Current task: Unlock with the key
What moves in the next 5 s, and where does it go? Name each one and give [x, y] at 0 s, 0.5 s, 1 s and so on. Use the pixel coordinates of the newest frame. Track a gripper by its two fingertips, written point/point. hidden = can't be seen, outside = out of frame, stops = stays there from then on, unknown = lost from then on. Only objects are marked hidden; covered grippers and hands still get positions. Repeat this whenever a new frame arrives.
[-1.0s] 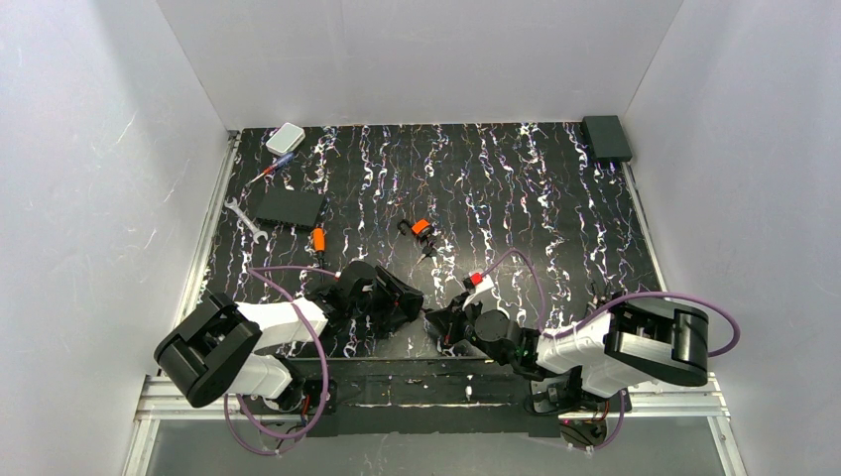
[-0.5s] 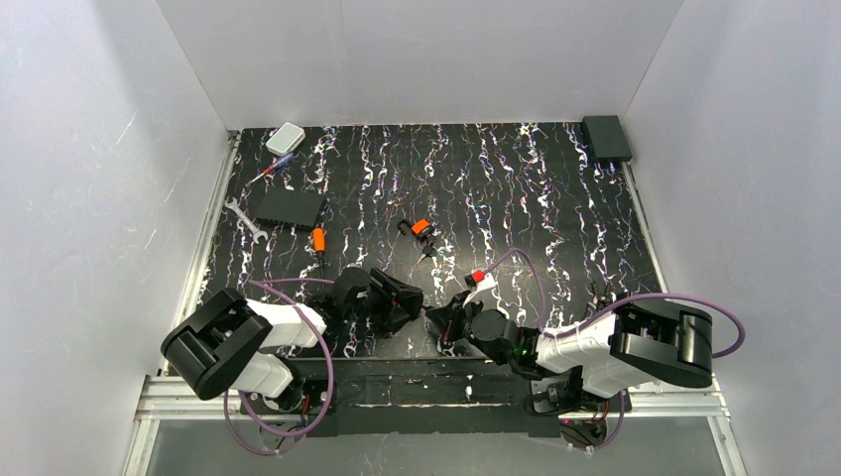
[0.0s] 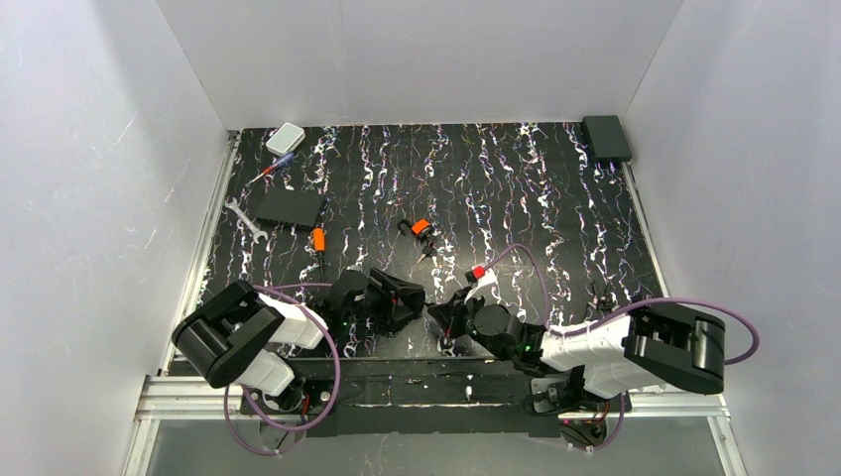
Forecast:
black padlock: [410, 298] [415, 300] [413, 299] [410, 293] [409, 291] [423, 289] stops
robot's left gripper: [419, 309]/[424, 293] [425, 309]/[428, 292] [422, 310]/[426, 294] [420, 304]/[423, 288] [421, 301]/[424, 284] [434, 299]/[436, 282] stops
robot's right gripper: [430, 307]/[430, 307] [437, 306]/[437, 306] [433, 306]/[433, 306] [428, 302]/[429, 302] [430, 298]/[430, 298] [441, 301]/[441, 301] [451, 299]/[451, 299] [447, 296]/[448, 296] stops

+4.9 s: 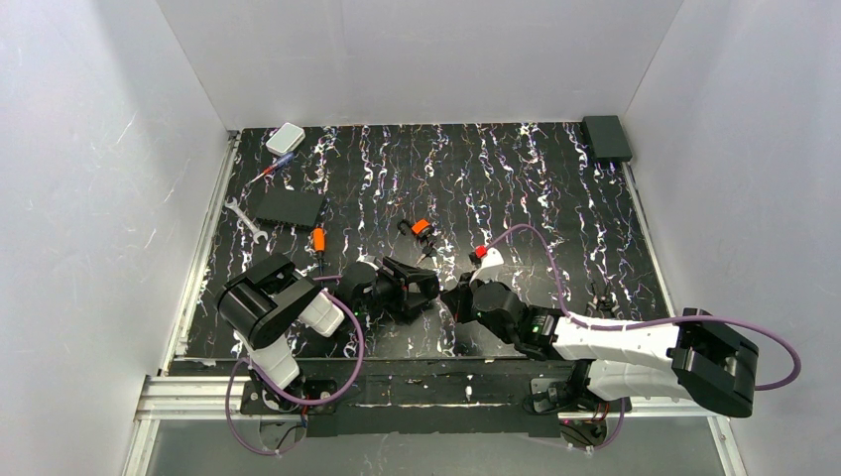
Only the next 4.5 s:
black padlock: [424, 287] [424, 287] [424, 285] [424, 284] [426, 285] [432, 288] [439, 292] stops
robot's left gripper: [434, 296]/[436, 279] [434, 296]/[436, 279] [434, 295]/[436, 278] [434, 293]/[435, 277] [434, 293]/[436, 277] [444, 301]/[448, 285] [448, 302]/[452, 286] stops

